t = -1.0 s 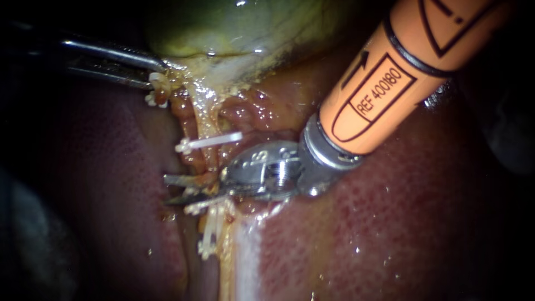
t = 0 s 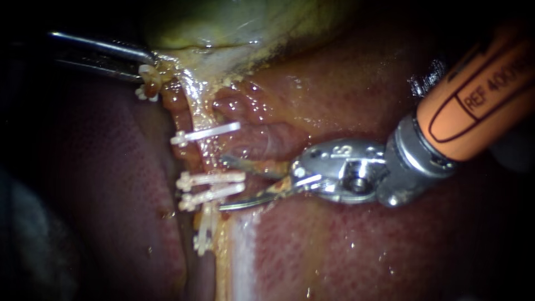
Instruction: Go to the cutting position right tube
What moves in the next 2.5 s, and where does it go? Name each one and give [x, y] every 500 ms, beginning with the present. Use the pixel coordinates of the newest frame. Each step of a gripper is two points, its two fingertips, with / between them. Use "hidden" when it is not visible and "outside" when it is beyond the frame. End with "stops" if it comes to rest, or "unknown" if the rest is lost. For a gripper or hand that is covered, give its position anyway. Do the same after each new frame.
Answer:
pale tube with white clips: [213, 170] [213, 170] [212, 170] [208, 171] [205, 172] [201, 173]
right gripper: [222, 157]/[220, 208] [222, 146]/[211, 194] [213, 151]/[194, 194] [187, 150]/[171, 192] [157, 145]/[146, 188] [127, 141]/[121, 184]

